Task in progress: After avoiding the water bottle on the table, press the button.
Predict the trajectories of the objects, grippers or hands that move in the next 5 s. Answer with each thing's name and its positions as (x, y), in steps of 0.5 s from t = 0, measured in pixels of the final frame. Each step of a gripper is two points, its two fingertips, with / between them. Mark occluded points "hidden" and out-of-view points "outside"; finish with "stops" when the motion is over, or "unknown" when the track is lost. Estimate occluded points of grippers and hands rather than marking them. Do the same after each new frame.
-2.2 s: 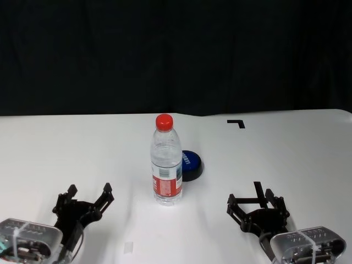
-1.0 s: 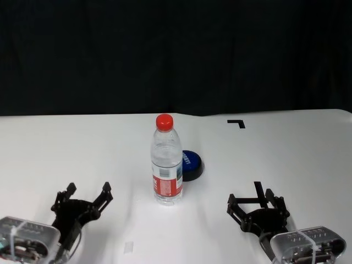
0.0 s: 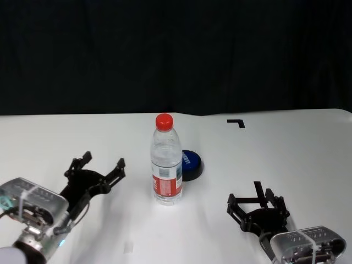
left gripper: (89, 153)/(122, 160) (108, 155)/(140, 164) (112, 163)/(144, 173) (113, 166)/(146, 176) (115, 169)/(147, 179) (119, 168)/(150, 178) (124, 165)/(155, 175) (129, 161)/(159, 172) (129, 160)/(160, 170) (123, 161)/(153, 171) (97, 162)/(130, 170)

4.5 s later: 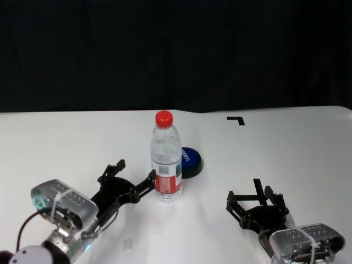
left gripper: (123, 161)/(153, 171) (97, 162)/(130, 170) (71, 163)/(107, 169) (60, 171)/(97, 176) (58, 182)/(95, 185) (57, 185)/(95, 188) (59, 176)/(96, 180) (63, 164)/(99, 169) (68, 149)/(103, 156) (75, 136)/(109, 144) (84, 129)/(116, 139)

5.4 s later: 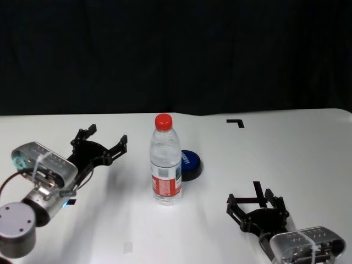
left gripper: (94, 125)/(125, 136) (105, 121)/(135, 132) (115, 123)/(145, 133) (120, 121)/(149, 132) (122, 118)/(151, 129) (124, 118)/(152, 128) (125, 118)/(153, 128) (127, 120)/(155, 130) (129, 122)/(157, 133) stops

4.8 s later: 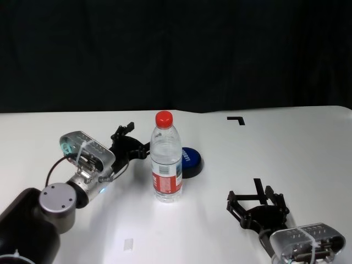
left gripper: (132, 123)/(160, 135) (129, 123)/(157, 133) (111, 122)/(139, 131) (95, 122)/(125, 131) (83, 124)/(115, 132) (78, 127)/(111, 135) (74, 130)/(107, 138) (70, 135)/(105, 142) (67, 139)/(102, 146) (65, 142)/(100, 149) (61, 146)/(98, 152)

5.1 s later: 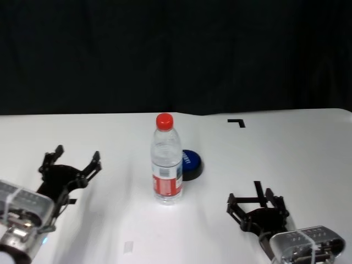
left gripper: (61, 146)/(97, 152) (59, 148)/(96, 153) (61, 151)/(98, 156) (63, 157)/(101, 160) (65, 160)/(103, 164) (67, 165)/(105, 168) (69, 168)/(106, 171) stops
right gripper: (232, 194)/(268, 189) (232, 194)/(268, 189) (232, 192)/(268, 187) (232, 192)/(268, 187) (232, 192)/(268, 187) (232, 192)/(268, 187) (232, 192)/(268, 187) (232, 192)/(268, 187) (231, 191)/(268, 186) (231, 184)/(268, 179) (235, 170)/(272, 164)

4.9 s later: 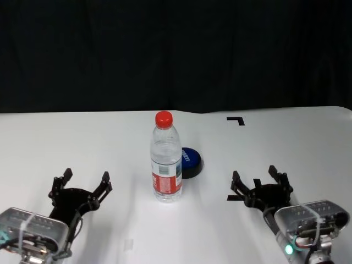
right gripper: (235, 172)/(272, 167) (233, 162)/(269, 155) (230, 152)/(264, 144) (223, 144)/(255, 135) (213, 139)/(244, 129) (200, 138)/(229, 127) (193, 142)/(221, 130) (191, 149)/(219, 136) (192, 147)/(219, 134) (194, 139)/(223, 126) (197, 130)/(227, 118)

